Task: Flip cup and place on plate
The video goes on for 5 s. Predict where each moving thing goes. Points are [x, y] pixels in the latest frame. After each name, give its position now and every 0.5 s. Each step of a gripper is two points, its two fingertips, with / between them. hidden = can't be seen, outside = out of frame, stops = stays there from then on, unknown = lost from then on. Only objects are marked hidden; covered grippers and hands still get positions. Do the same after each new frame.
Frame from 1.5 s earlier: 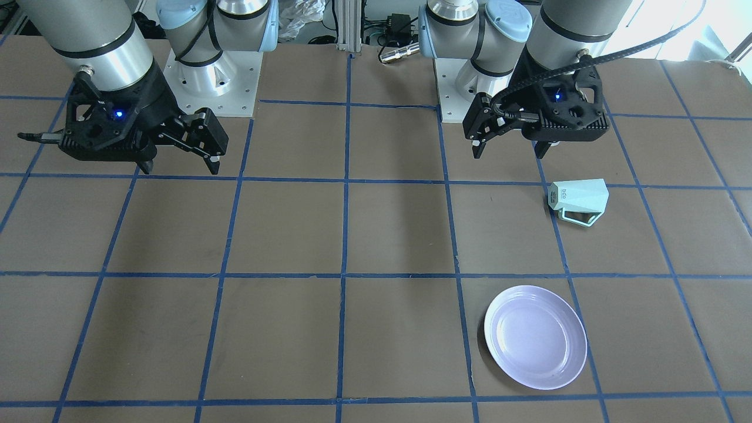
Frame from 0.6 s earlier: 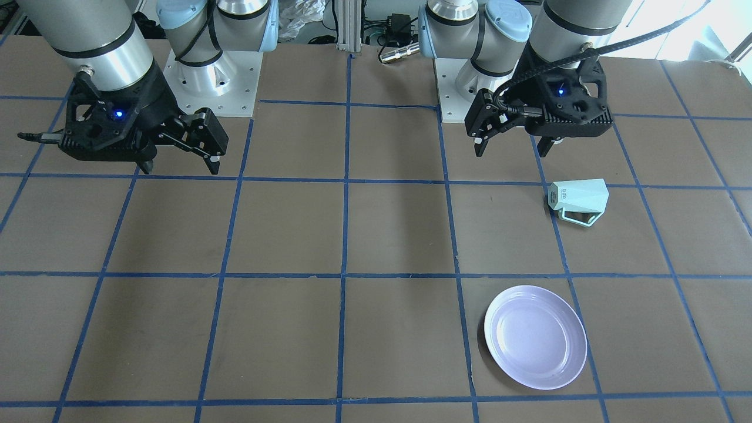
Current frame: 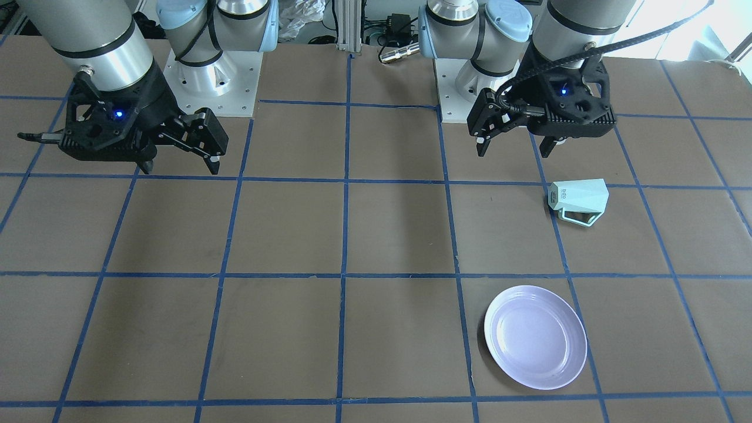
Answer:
robot's left gripper: [538, 155]/[480, 154] [571, 155]/[512, 153] [624, 154]/[567, 147] [672, 162]/[619, 152] [690, 174]/[646, 162] [682, 185]/[649, 172] [659, 194]/[637, 182] [628, 191]/[619, 179] [609, 189]/[608, 176] [595, 193]/[598, 179] [585, 190]/[587, 183]

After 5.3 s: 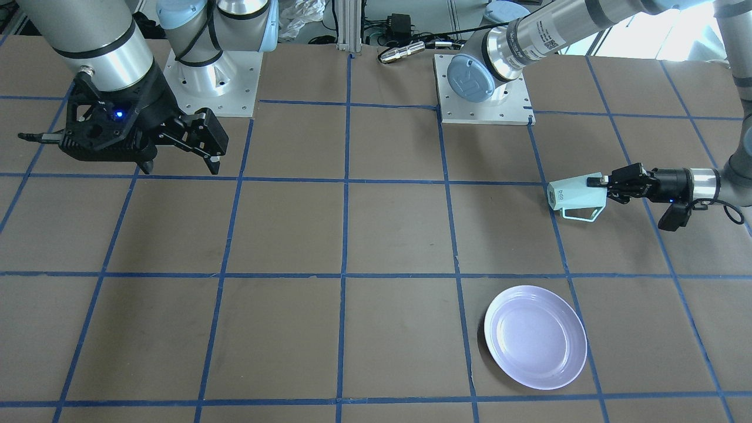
mint green faceted cup: [577, 195] [590, 205] [603, 215] [616, 225] [591, 273] [566, 315] [551, 326] [547, 328] stops
robot's left gripper: [585, 184]/[586, 182] [597, 179]/[597, 178] [619, 184]/[619, 183] [620, 210]/[619, 210] [586, 260]/[584, 259] [558, 294]/[556, 293] [545, 309]/[543, 308] [535, 316]/[533, 315] [526, 320]/[525, 319] [529, 320]/[527, 319] [536, 322]/[520, 313]

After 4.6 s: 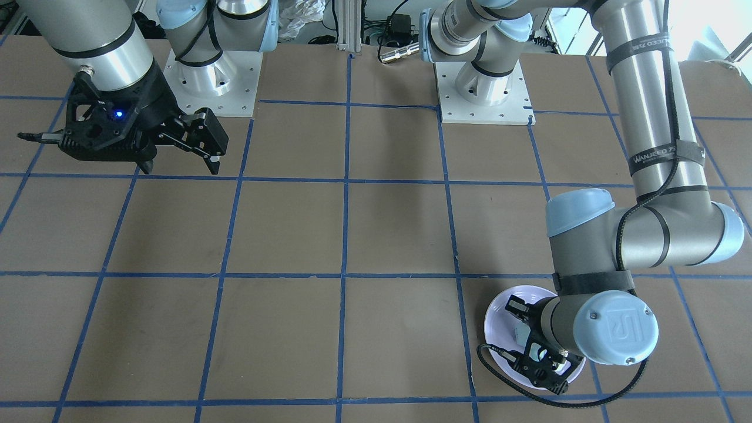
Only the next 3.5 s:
robot's left gripper: [529, 320]/[527, 318] [545, 325]/[516, 309] [562, 300]/[514, 275] [559, 225]/[503, 207] [529, 158]/[470, 148] [521, 139]/[464, 131] [520, 144]/[465, 140] [531, 145]/[475, 144]

